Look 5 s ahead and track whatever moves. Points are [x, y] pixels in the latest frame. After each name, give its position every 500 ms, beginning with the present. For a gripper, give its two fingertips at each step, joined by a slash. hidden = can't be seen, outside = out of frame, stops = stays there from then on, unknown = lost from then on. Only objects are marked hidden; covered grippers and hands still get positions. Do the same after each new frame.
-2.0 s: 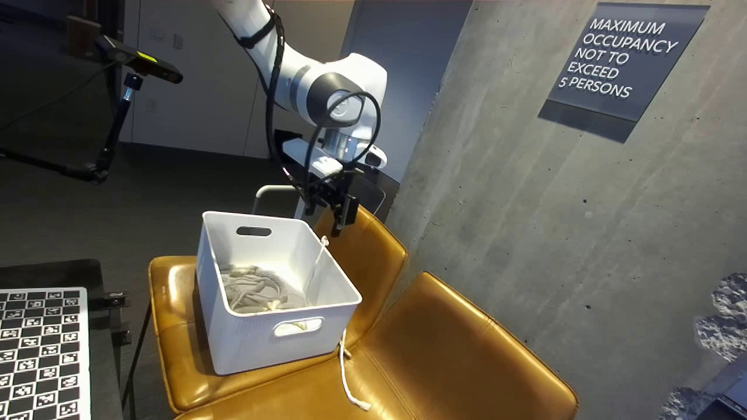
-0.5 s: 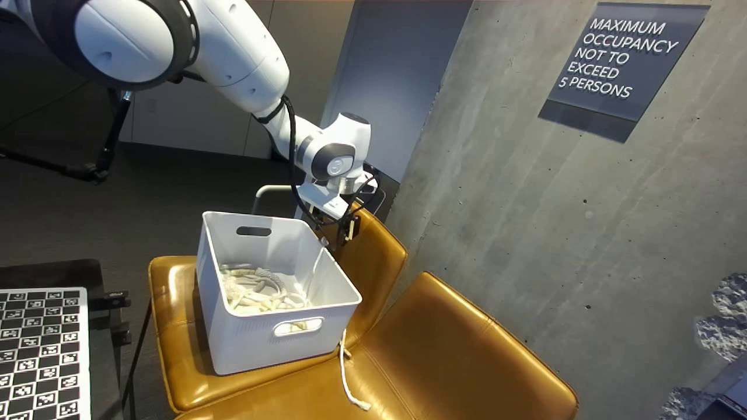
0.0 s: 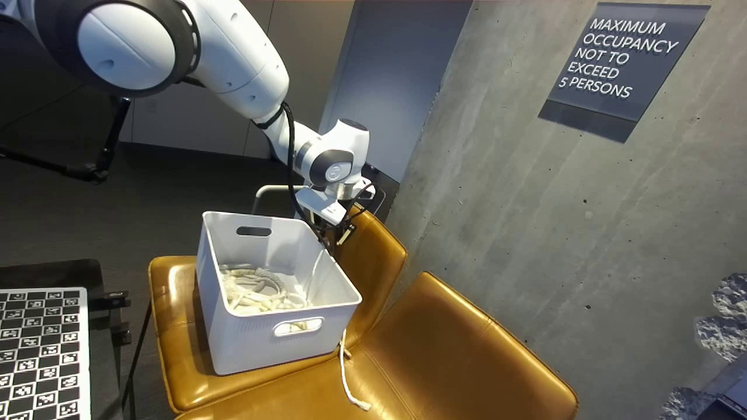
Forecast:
long white knotted rope: [319, 260] [321, 262] [313, 243] [304, 222] [280, 201] [229, 187] [223, 192] [242, 205] [261, 218] [283, 242] [276, 273]
gripper: [335, 249]/[322, 241] [330, 246]/[328, 245] [332, 219]/[331, 218] [309, 172]/[307, 171] [271, 136]/[270, 135] [195, 101]/[194, 101] [98, 69]/[96, 68] [195, 103]/[194, 102] [298, 149]/[297, 147] [317, 184]/[315, 183] [297, 212]/[294, 207]

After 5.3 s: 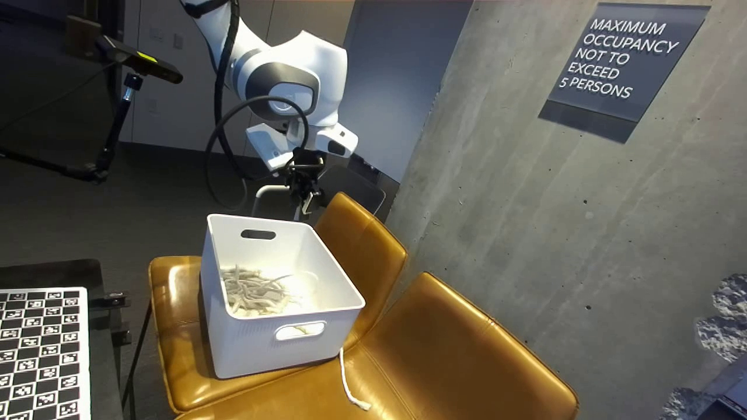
short white rope: [348, 372] [348, 372] [348, 372] [348, 372] [348, 372] [348, 372] [348, 372] [348, 372] [347, 369] [345, 356] [338, 308]
gripper: [304, 219]/[295, 207] [380, 256]/[364, 227] [391, 336]/[386, 297] [374, 376]/[379, 336] [366, 397]/[379, 358] [357, 413]/[374, 376] [355, 418]/[374, 383] [352, 415]/[367, 386] [359, 400]/[364, 391] [359, 390]/[360, 386] [372, 320]/[373, 317]

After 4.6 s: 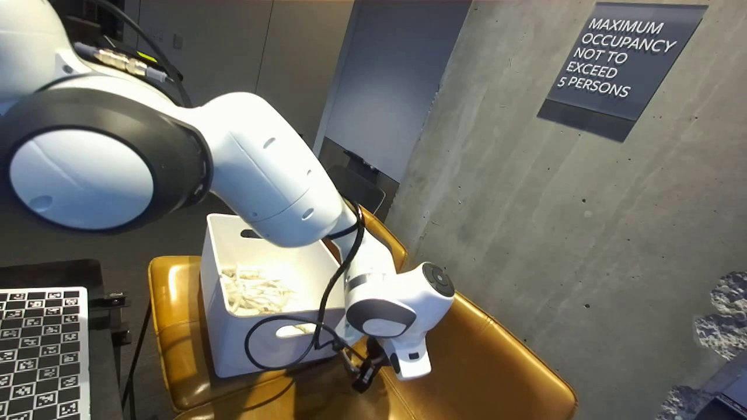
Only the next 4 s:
short white rope: [344, 354] [337, 296] [329, 239] [318, 187] [269, 207] [266, 227] [256, 280] [254, 287] [254, 287]
gripper: [359, 380]/[360, 377] [378, 301]/[379, 297] [389, 209]/[389, 206] [350, 145]/[350, 142] [304, 166]/[304, 163] [303, 183]/[302, 178] [306, 196]/[302, 176] [299, 213]/[294, 183] [299, 213]/[294, 183]

